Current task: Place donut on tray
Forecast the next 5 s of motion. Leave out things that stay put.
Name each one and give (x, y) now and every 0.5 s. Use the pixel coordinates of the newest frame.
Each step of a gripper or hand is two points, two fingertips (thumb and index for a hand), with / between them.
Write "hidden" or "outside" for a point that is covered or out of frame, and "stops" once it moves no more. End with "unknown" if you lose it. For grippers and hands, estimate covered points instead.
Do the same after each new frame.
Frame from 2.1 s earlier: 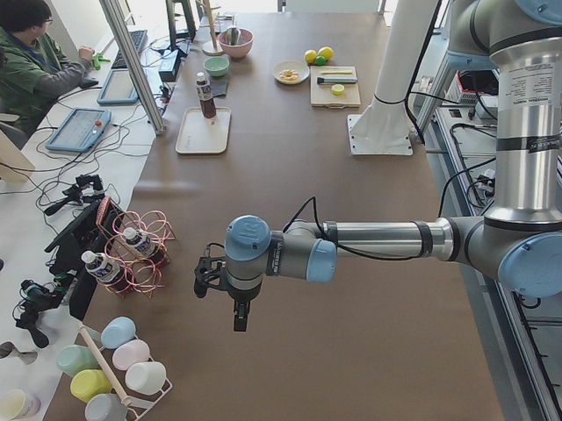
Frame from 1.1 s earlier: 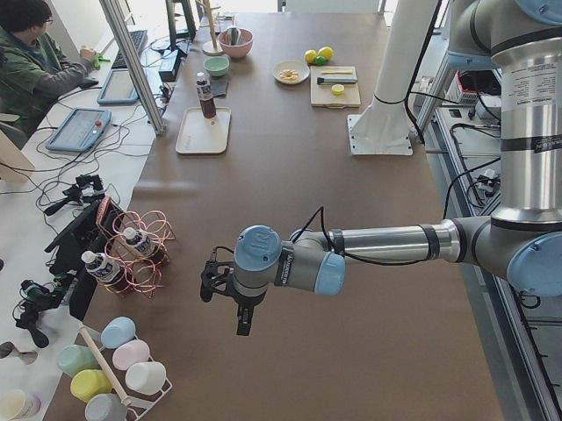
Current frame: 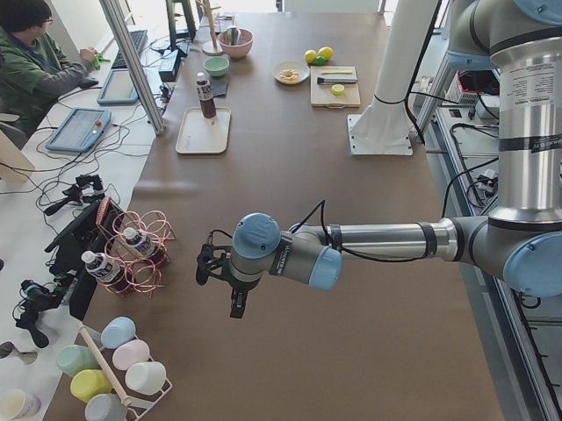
cream round plate: (291, 72) (291, 72) (291, 72) (291, 72) (291, 72) (290, 72) (286, 75) (278, 84) (274, 100) (270, 115) (268, 127)
golden glazed donut: (289, 75) (289, 75) (289, 75) (289, 75) (289, 75) (288, 75) (283, 78) (275, 88) (269, 103) (264, 119) hidden
human hand on the right: (90, 51)/(96, 52) (90, 51)/(96, 52) (90, 51)/(96, 52) (90, 51)/(96, 52) (90, 51)/(96, 52) (90, 51)/(95, 52) (77, 49)/(80, 49) (57, 46)/(55, 45) outside outside outside
robot's left gripper: (236, 310)/(240, 277) (231, 279)/(239, 248) (232, 248)/(240, 219) (237, 234)/(244, 206) (236, 231)/(244, 204) (236, 229)/(244, 202) (236, 229)/(244, 202) (231, 218)/(238, 190) (230, 189)/(234, 164) (232, 179)/(236, 154) (240, 180)/(243, 156)
robot's right gripper: (276, 8)/(273, 1) (268, 21)/(266, 14) (269, 43)/(269, 36) (277, 57)/(278, 52) (286, 61)/(286, 57) (288, 64)/(288, 62) (286, 65)/(286, 64) (271, 71)/(271, 71) (260, 83)/(260, 83) (270, 102)/(270, 102) (279, 118)/(279, 118)

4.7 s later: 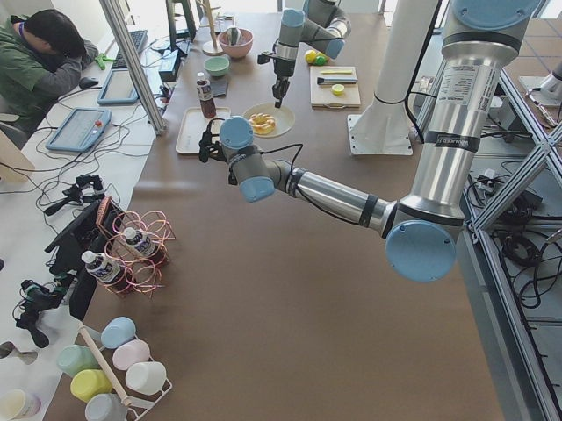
cream round plate: (269, 120) (267, 131) (266, 138) (266, 138) (265, 139) (263, 138) (261, 138) (251, 138) (224, 138) (202, 138) (201, 136)
golden glazed donut: (262, 124) hidden hidden hidden (256, 143) hidden hidden hidden hidden (201, 143) (201, 139)
robot's left gripper: (233, 178)/(238, 154) (243, 180)/(247, 157) (258, 177)/(261, 157) (265, 166)/(266, 156) (265, 160)/(266, 150) (266, 157)/(266, 155) (265, 158)/(265, 157) (253, 160)/(253, 159) (233, 155)/(233, 154) (217, 151)/(216, 150) (211, 145)/(211, 144)
robot's right gripper: (275, 107)/(276, 107) (278, 121)/(279, 121) (275, 123)/(275, 123) (274, 123)/(274, 123) (274, 123)/(275, 123) (274, 123)/(275, 122) (272, 122)/(275, 119) (267, 112)/(277, 106) (264, 88)/(272, 82) (253, 70)/(257, 63) (249, 47)/(249, 38)

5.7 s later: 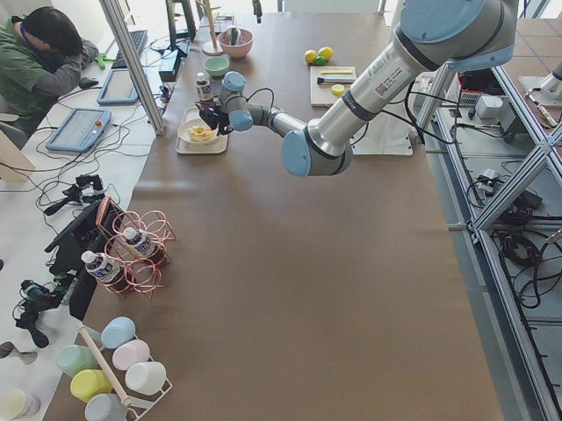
robot's left gripper: (216, 135)/(212, 132) (229, 150)/(218, 134) (231, 197)/(230, 177) (222, 261)/(228, 235) (244, 308)/(247, 276) (248, 311)/(251, 279) (249, 313)/(252, 281) (251, 317)/(253, 284) (251, 317)/(253, 285) (252, 319)/(254, 287) (254, 322)/(255, 290)
robot's right gripper: (258, 23)/(254, 15) (262, 19)/(258, 11) (269, 15)/(267, 7) (273, 11)/(272, 3) (277, 8)/outside stops

